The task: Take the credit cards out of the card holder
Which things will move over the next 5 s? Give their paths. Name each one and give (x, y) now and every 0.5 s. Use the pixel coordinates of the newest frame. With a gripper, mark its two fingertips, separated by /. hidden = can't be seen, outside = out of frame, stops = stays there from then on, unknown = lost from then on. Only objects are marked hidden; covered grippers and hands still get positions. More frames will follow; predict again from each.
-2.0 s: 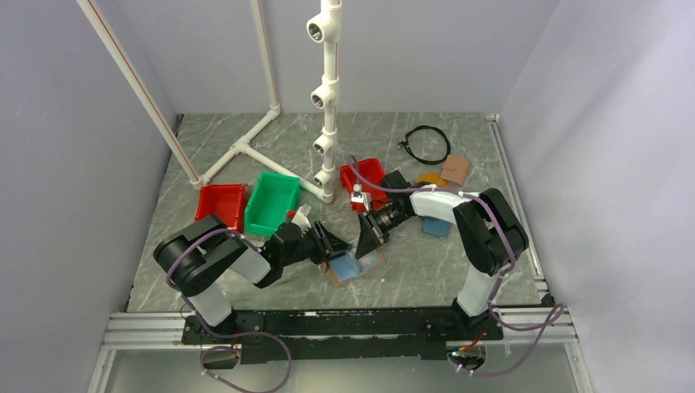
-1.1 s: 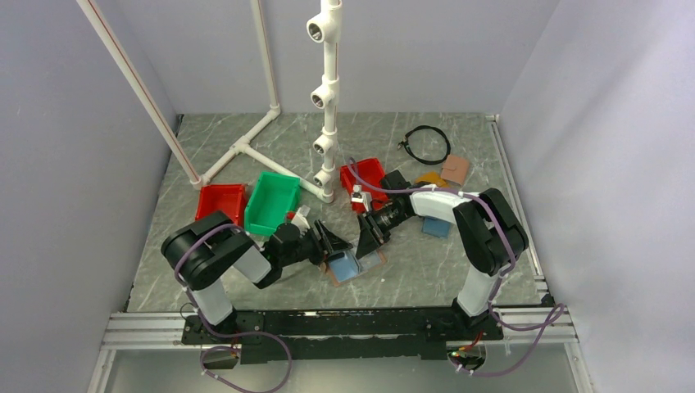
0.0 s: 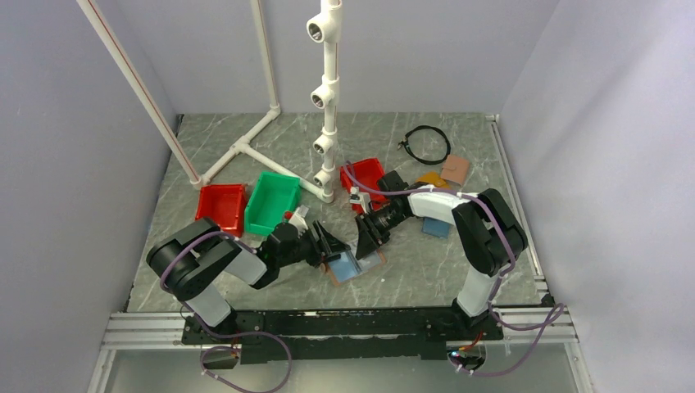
brown card holder with clear sleeves: (355, 265) (355, 265) (355, 265) (355, 265) (361, 263) (362, 261) (367, 258) (370, 256) stops
robot's left gripper: (340, 255)/(349, 247) (339, 255)/(349, 248) (338, 255)/(347, 248) (341, 251)/(346, 248) (347, 253)/(350, 251) (352, 247)/(355, 245) (354, 245)/(357, 243) (355, 246)/(359, 243) (360, 242)/(362, 240) (363, 240)/(364, 239) (366, 238)/(366, 238)
robot's right gripper: (356, 257)/(359, 255) (356, 257)/(359, 255) (356, 258)/(359, 255) (355, 257)/(358, 255) (355, 258)/(358, 255) (354, 258)/(360, 253) (359, 254)/(363, 249) (364, 250)/(367, 247) (367, 244)/(371, 239) (365, 248)/(370, 241) (364, 249)/(371, 242)

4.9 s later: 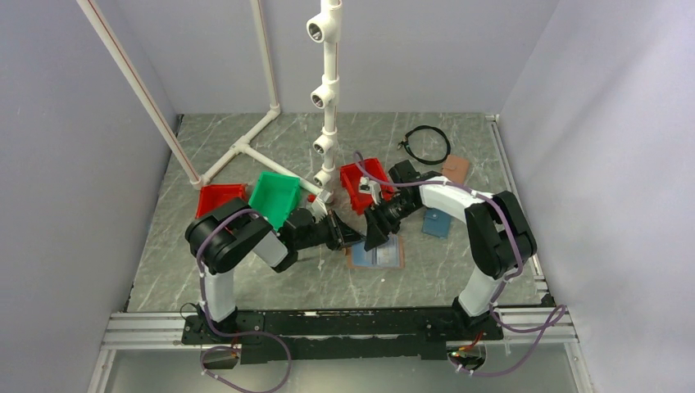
brown card holder with clear sleeves: (375, 253) (372, 254) (370, 255) (368, 256) (365, 255) (363, 255) (366, 254) (370, 252) (375, 247) (380, 242) (382, 239)
robot's right gripper: (365, 249)/(371, 241) (363, 250)/(370, 242) (360, 252)/(367, 244) (361, 251)/(367, 245) (359, 252)/(365, 245) (357, 251)/(364, 245) (358, 251)/(365, 245) (363, 248)/(368, 244) (367, 244)/(371, 241) (372, 239)/(375, 237) (374, 237)/(376, 236)

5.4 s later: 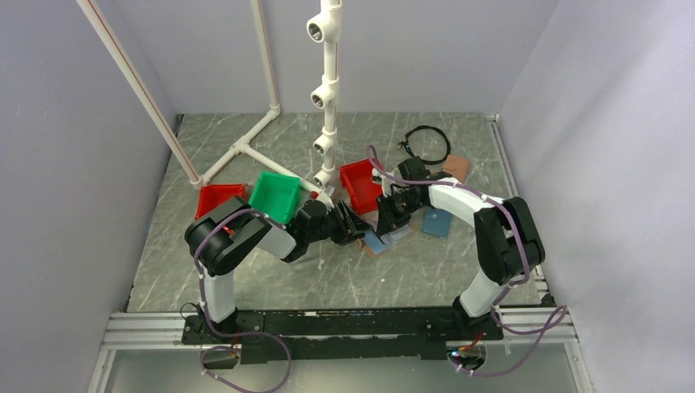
brown card holder with clear sleeves: (384, 236) (389, 230) (394, 222) (395, 219) (390, 223) (377, 238) (372, 245) stops
grey credit card with black stripe: hidden hidden hidden hidden (387, 226) (372, 245) (367, 250) stops
gold credit card: hidden hidden hidden hidden (400, 212) (386, 230) (381, 237) stops
robot's left gripper: (364, 234)/(373, 228) (367, 232)/(375, 227) (370, 231)/(377, 226) (371, 230)/(378, 225) (372, 229)/(378, 225) (359, 229)/(368, 225) (357, 242)/(371, 233) (352, 231)/(367, 224) (355, 243)/(370, 235) (352, 249)/(366, 241) (347, 248)/(359, 242)
robot's right gripper: (378, 234)/(380, 233) (384, 228)/(386, 227) (391, 222)/(393, 221) (406, 211)/(408, 210) (405, 214)/(405, 214) (388, 238)/(388, 238) (388, 239)/(389, 239) (385, 236)/(385, 236) (385, 237)/(386, 237) (389, 229)/(392, 229) (379, 217)/(391, 195)

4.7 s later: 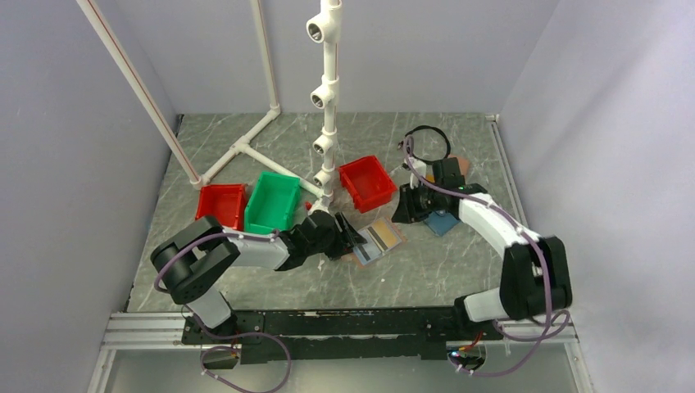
grey credit card with black stripe: (367, 249) (366, 249) (366, 248) (369, 245) (370, 241) (370, 238) (370, 236) (372, 235) (375, 235) (377, 236) (379, 230)
robot's left gripper: (352, 248)/(365, 241) (345, 246)/(358, 241) (352, 247)/(361, 242) (354, 249)/(358, 247) (356, 247)/(359, 245) (349, 247)/(358, 242) (353, 242)/(361, 238) (358, 239)/(358, 239) (351, 243)/(351, 243) (342, 246)/(343, 246) (328, 238)/(337, 234)
robot's right gripper: (392, 219)/(396, 218) (367, 241)/(376, 226) (369, 247)/(379, 243) (370, 243)/(376, 242) (374, 241)/(374, 241) (378, 234)/(378, 234) (378, 233)/(378, 233) (379, 232)/(379, 232) (383, 232)/(383, 232) (386, 233)/(386, 233) (387, 227)/(387, 227)

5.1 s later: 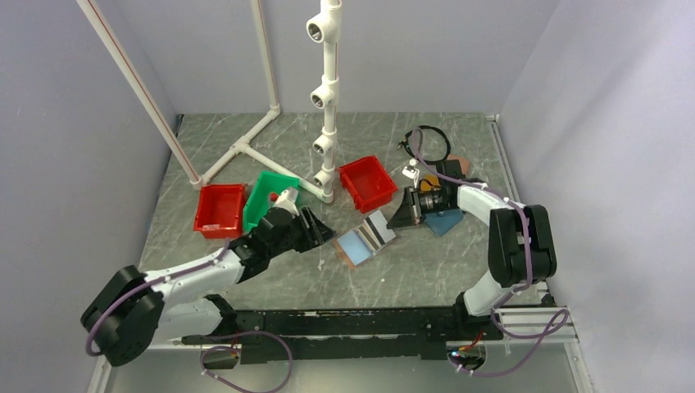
grey credit card with black stripe: (379, 228) (382, 186) (377, 177) (369, 189) stops
robot's left gripper: (324, 237)/(335, 233) (306, 228)/(327, 223) (301, 230)/(323, 229) (307, 230)/(326, 228) (321, 241)/(338, 233) (341, 243)/(357, 239) (353, 246)/(360, 243) (361, 240)/(368, 237) stops
robot's right gripper: (387, 225)/(387, 225) (393, 191)/(393, 191) (375, 179)/(375, 179) (381, 168)/(386, 165) (383, 236)/(385, 209) (382, 244)/(383, 221) (380, 238)/(383, 230) (381, 232)/(386, 227) (378, 234)/(384, 229) stops

